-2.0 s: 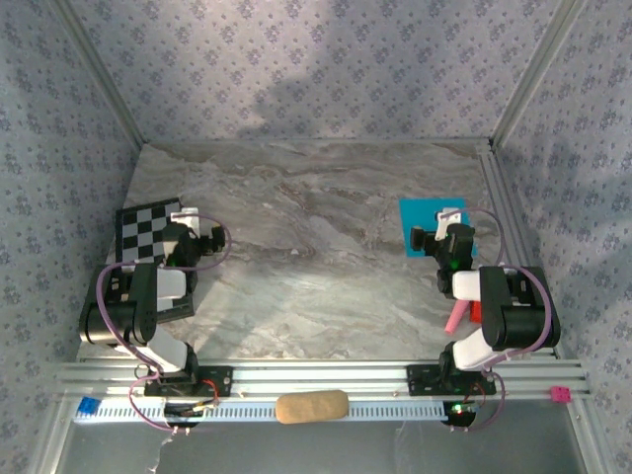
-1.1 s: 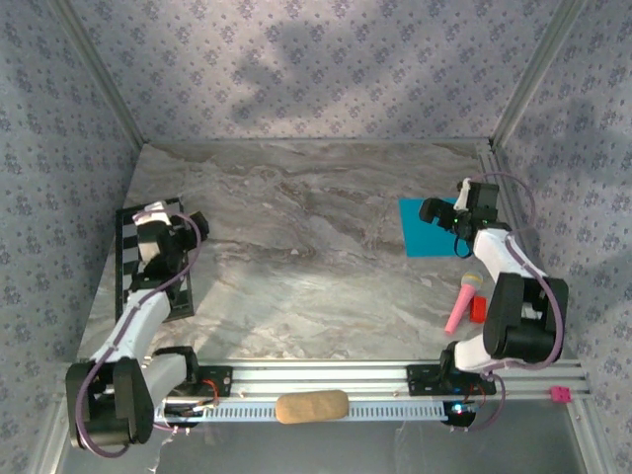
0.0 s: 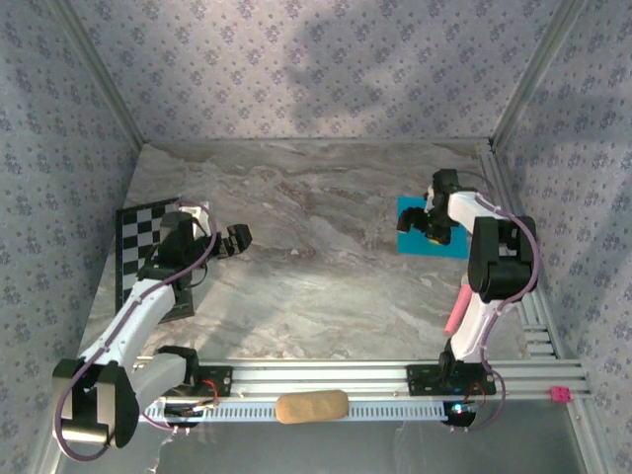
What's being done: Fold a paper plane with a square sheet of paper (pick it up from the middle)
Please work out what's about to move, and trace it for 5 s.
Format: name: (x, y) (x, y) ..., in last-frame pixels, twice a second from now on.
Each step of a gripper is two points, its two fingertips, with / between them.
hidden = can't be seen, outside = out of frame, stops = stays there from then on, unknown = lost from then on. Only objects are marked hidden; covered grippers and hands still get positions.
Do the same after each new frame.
blue square paper sheet: (432, 227) (372, 241) (360, 245) (356, 248) (336, 261) (314, 273) stops
robot's left gripper: (220, 238)/(248, 231) (219, 238)/(248, 231) (225, 240)/(253, 234) (232, 240)/(260, 235) (234, 241)/(261, 236) (247, 247)/(272, 239) (286, 260)/(313, 256) (299, 266)/(326, 265) (300, 267)/(328, 267) (298, 271)/(327, 271) (299, 271)/(328, 272)
robot's right gripper: (402, 230)/(429, 240) (335, 250)/(361, 256) (355, 223)/(380, 231) (355, 235)/(375, 241) (332, 253)/(352, 259) (322, 243)/(341, 253) (373, 238)/(397, 252) (367, 257)/(393, 270) (368, 260)/(394, 274) stops

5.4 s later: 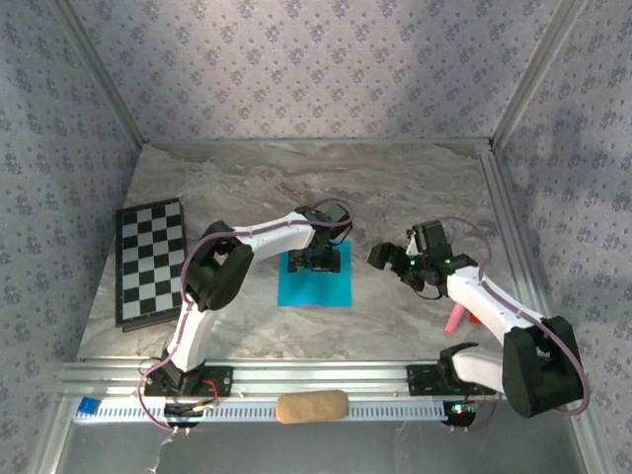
blue square paper sheet: (315, 273) (316, 273) (317, 272) (321, 271) (326, 270) (333, 261) (343, 251) (348, 251) (345, 257) (342, 263) (340, 267)
robot's left gripper: (300, 271)/(329, 272) (301, 271)/(329, 271) (304, 270)/(328, 270) (309, 269)/(326, 269) (316, 268)/(329, 268) (326, 259)/(338, 257) (330, 249)/(341, 245) (340, 249)/(349, 245) (336, 259)/(345, 254) (331, 261)/(341, 255) (325, 268)/(336, 263)
robot's right gripper: (371, 260)/(398, 275) (372, 259)/(398, 275) (372, 258)/(397, 274) (374, 256)/(399, 273) (377, 254)/(402, 272) (379, 251)/(404, 269) (380, 243)/(405, 259) (378, 242)/(403, 258) (376, 242)/(400, 257) (372, 245)/(396, 260) (366, 247)/(389, 262)

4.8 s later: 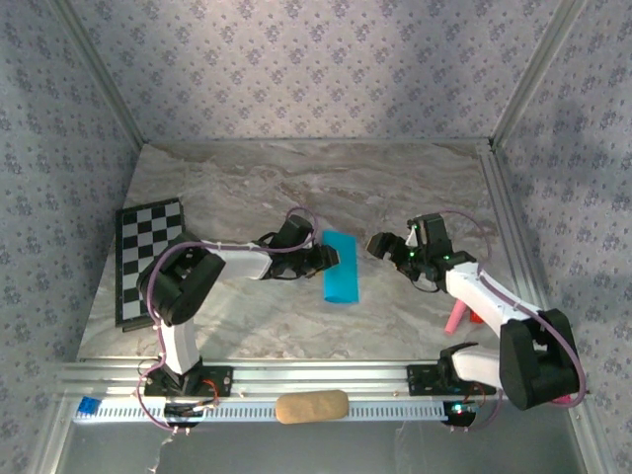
robot's left gripper: (327, 267)/(337, 262) (325, 268)/(336, 263) (322, 266)/(335, 262) (317, 267)/(334, 262) (312, 267)/(328, 263) (308, 265)/(323, 262) stops

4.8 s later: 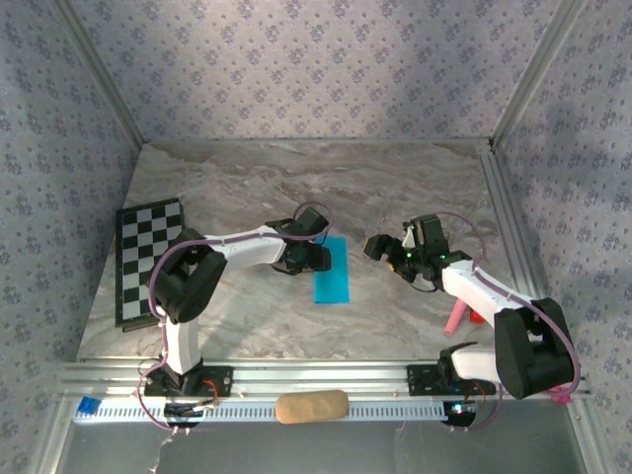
robot's left gripper: (306, 267)/(324, 266) (306, 267)/(325, 266) (306, 267)/(325, 266) (306, 267)/(325, 266) (306, 267)/(325, 266) (306, 267)/(325, 266) (306, 267)/(325, 266) (306, 267)/(325, 266) (310, 249)/(323, 245) (332, 253)/(332, 253) (323, 270)/(323, 270)
robot's right gripper: (367, 250)/(389, 265) (365, 252)/(387, 267) (364, 253)/(386, 268) (363, 254)/(385, 268) (363, 255)/(381, 267) (352, 263)/(353, 264) (339, 264)/(339, 264) (340, 267)/(340, 267) stops

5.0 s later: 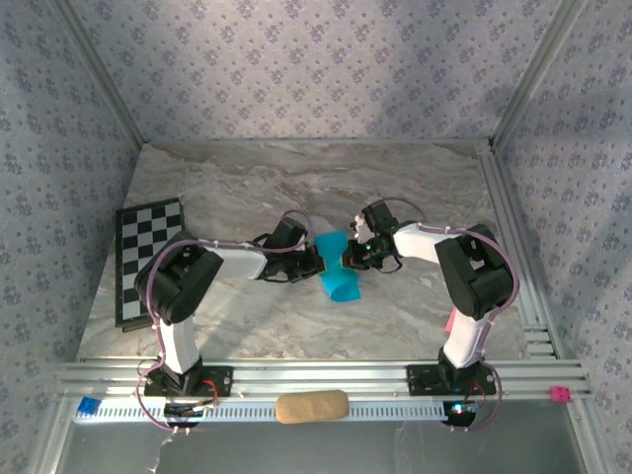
robot's left gripper: (323, 270)/(323, 270) (323, 266)/(324, 266) (324, 278)/(325, 278) (322, 276)/(325, 275) (327, 284)/(330, 283) (321, 287)/(325, 286) (328, 288)/(332, 286) (322, 294)/(324, 293) (333, 285)/(333, 285) (325, 297)/(326, 297) (330, 291)/(330, 291)

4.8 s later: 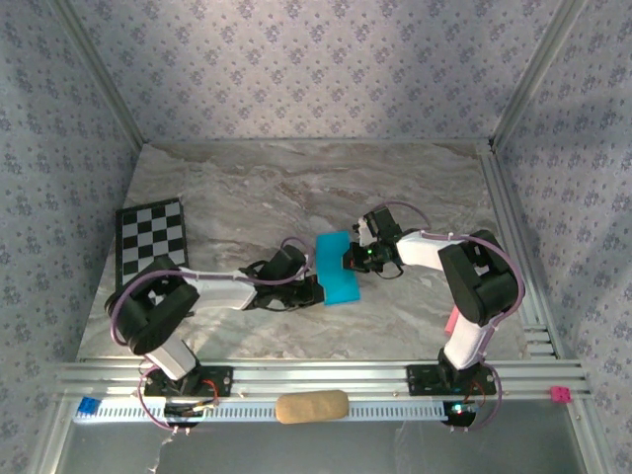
robot's left gripper: (323, 299)/(324, 298) (331, 297)/(332, 297) (329, 306)/(329, 306) (325, 280)/(326, 280) (327, 255)/(327, 254) (323, 265)/(323, 265) (322, 253)/(323, 253) (321, 254)/(321, 254) (325, 246)/(325, 246) (320, 249)/(321, 249) (318, 247)/(319, 246)

